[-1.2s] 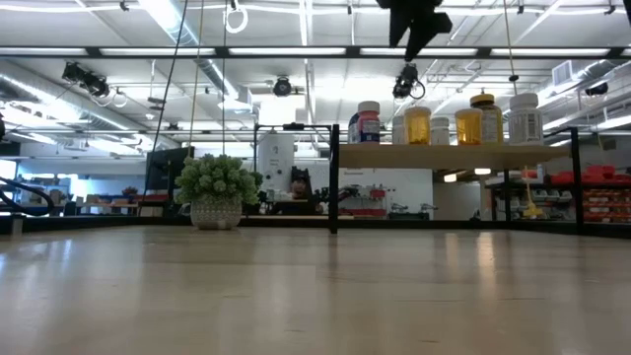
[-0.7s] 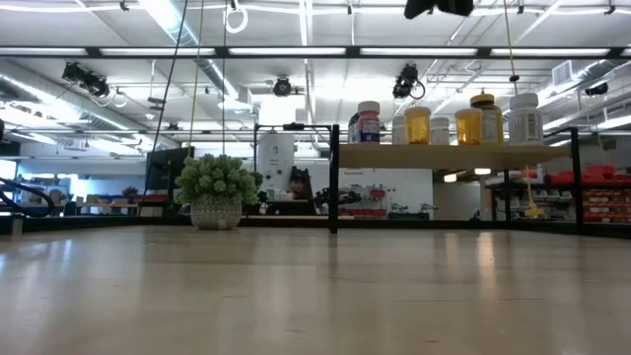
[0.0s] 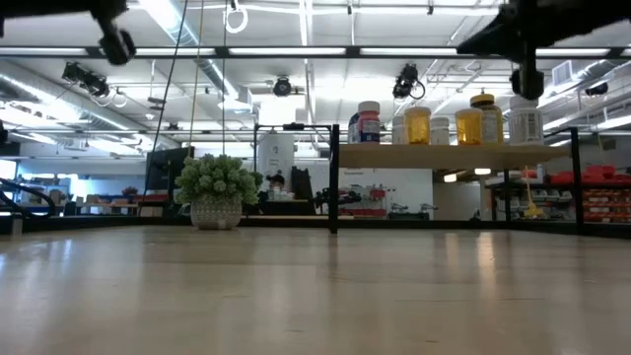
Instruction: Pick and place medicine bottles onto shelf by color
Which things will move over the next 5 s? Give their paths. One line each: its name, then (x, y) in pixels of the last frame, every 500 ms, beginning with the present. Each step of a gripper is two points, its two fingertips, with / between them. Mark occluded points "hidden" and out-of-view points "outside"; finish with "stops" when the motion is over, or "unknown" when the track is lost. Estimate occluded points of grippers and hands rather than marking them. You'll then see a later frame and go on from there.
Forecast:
robot's left gripper: outside (157, 27)/(157, 27) (164, 70)/(164, 70) (164, 88)/(162, 85) (169, 95)/(168, 93) stops
robot's right gripper: (456, 53)/(456, 53) (466, 83)/(466, 83) (468, 107)/(468, 107) (475, 89)/(475, 89) (474, 93)/(474, 93) (485, 19)/(485, 19) outside stops

